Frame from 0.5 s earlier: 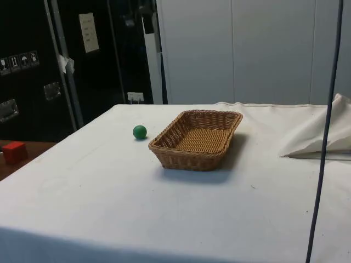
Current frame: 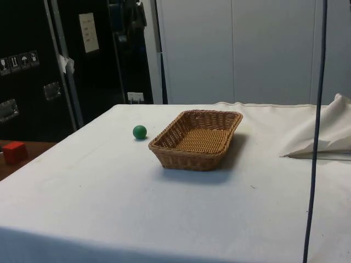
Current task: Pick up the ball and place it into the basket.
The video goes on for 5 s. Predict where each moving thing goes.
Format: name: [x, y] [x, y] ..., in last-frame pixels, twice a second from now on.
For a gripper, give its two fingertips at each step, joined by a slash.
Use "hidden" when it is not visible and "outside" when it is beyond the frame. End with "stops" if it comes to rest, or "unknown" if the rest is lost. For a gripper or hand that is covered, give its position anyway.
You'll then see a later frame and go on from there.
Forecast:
green ball: [140, 132] [140, 132] [140, 132] [140, 132] [140, 132] [140, 132] [140, 132] [140, 132] [140, 132] [140, 132] [145, 116]
black robot gripper: [125, 51]/[141, 45] [125, 64]/[140, 58] [125, 77]/[138, 71] [125, 94]/[138, 87] [128, 108]/[140, 100] [128, 121]/[140, 112] [132, 128]/[144, 118] [133, 134]/[144, 124] [134, 136]/[143, 127] [135, 135]/[142, 128] [140, 120]/[146, 113]

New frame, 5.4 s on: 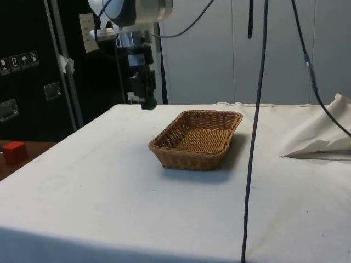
green ball: [150, 104] [155, 90] [162, 83] [173, 86] [188, 104] [200, 118] [202, 130] [206, 138] [219, 134] [222, 131] [222, 131]
black robot gripper: [145, 107]/[152, 100] [150, 94]/[157, 88] [157, 86]/[164, 81] [167, 89]/[173, 84] [183, 107]/[188, 100] [196, 122]/[200, 115] [197, 135]/[201, 127] [195, 134]/[202, 123] [194, 129]/[202, 118] [193, 115]/[200, 105] [188, 99]/[197, 93]

